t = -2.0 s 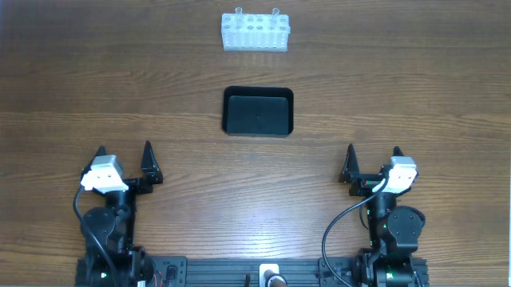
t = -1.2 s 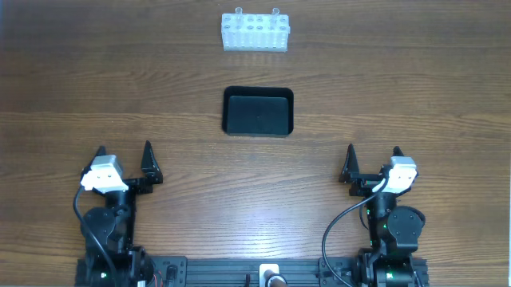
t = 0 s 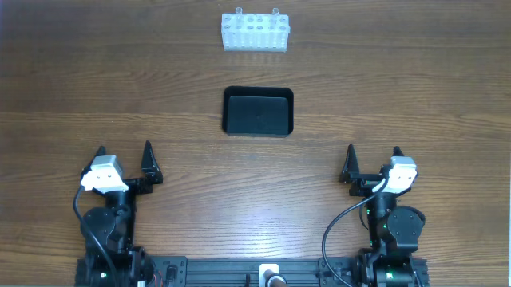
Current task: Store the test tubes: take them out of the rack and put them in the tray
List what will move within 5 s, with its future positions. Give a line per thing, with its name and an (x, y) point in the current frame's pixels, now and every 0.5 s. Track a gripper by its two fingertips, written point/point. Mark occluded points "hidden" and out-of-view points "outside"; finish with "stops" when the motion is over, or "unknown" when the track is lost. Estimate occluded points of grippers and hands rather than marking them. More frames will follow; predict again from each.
robot's left gripper: (105, 148)/(147, 143) (98, 137)/(142, 133) (112, 70)/(161, 75) (183, 53)/(225, 58) (211, 18)/(251, 20) (223, 12)/(260, 14) (225, 18)/(260, 19) (224, 20)/(256, 21) (226, 20)/(253, 21) (227, 22)/(253, 23) (235, 22)/(244, 22)

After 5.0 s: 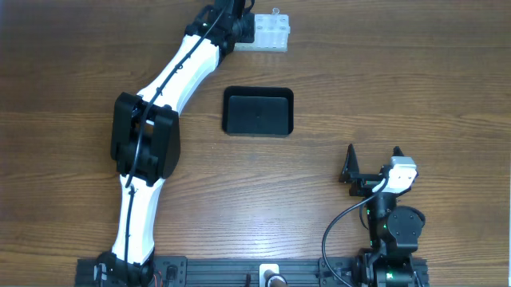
clear test tube: (238, 34) (238, 34) (238, 34) (233, 36) (228, 37) (231, 66) (235, 102) (237, 113) stops
robot's left gripper: (235, 22)/(244, 22) (237, 20)/(241, 20) (237, 21)/(241, 21) outside (223, 12)/(228, 12) (226, 71)/(230, 71) (236, 92)/(240, 92) (237, 98)/(241, 98) (234, 98)/(238, 98) (234, 104)/(241, 104) (240, 84)/(253, 84)

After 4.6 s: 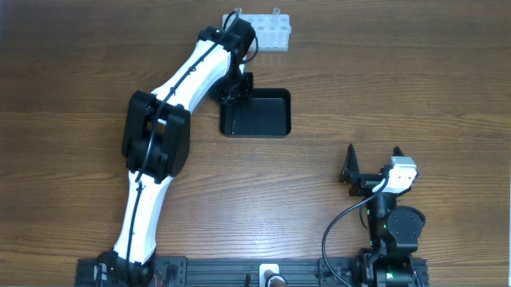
clear test tube: (239, 19) (239, 19) (239, 19) (239, 19) hidden hidden hidden hidden hidden (237, 26) (236, 81)
robot's left gripper: (233, 104)/(243, 104) (242, 76)/(255, 75) (229, 10)/(253, 8) (229, 5)/(253, 4) (229, 10)/(253, 9) (226, 7)/(248, 6) (234, 8)/(240, 8) (236, 8)/(239, 8) outside outside (235, 61)/(239, 61)

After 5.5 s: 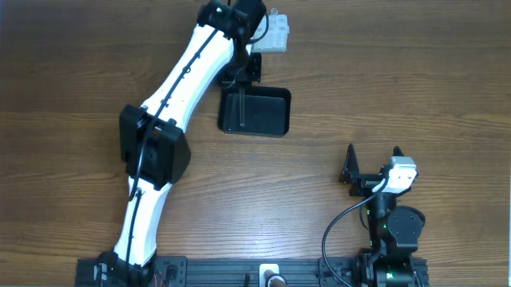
robot's left gripper: (243, 87)/(246, 87) (243, 93)/(247, 93) (245, 94)/(249, 94) (244, 98)/(249, 98) (242, 96)/(253, 96) (234, 52)/(255, 52) (194, 45)/(241, 43) (152, 90)/(197, 86) (93, 104)/(134, 98) (87, 131)/(126, 125) (98, 143)/(139, 136)

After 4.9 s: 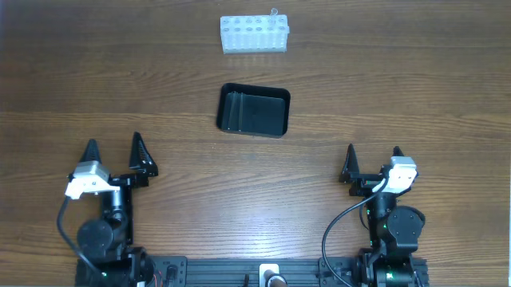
robot's left gripper: (94, 140)/(135, 134) (104, 148)/(147, 143) stops
robot's right gripper: (353, 146)/(395, 148) (353, 146)/(395, 148) (353, 146)/(395, 148) (353, 146)/(395, 148) (352, 149)/(394, 151) (367, 148)/(416, 149) (371, 76)/(427, 74) (318, 13)/(370, 7) outside (258, 14)/(296, 9) (251, 13)/(288, 8)

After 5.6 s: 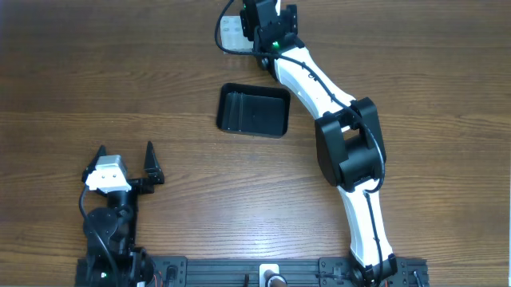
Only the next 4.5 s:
clear test tube: hidden hidden hidden hidden hidden hidden hidden (264, 51) (267, 97) (265, 110)
robot's right gripper: (254, 11)/(286, 9) (259, 15)/(281, 13) (264, 17)/(275, 16) (265, 18)/(272, 17) (262, 12)/(265, 11) (262, 12)/(264, 11) outside (264, 30)/(267, 30) (267, 77)/(269, 77) (264, 89)/(266, 89)

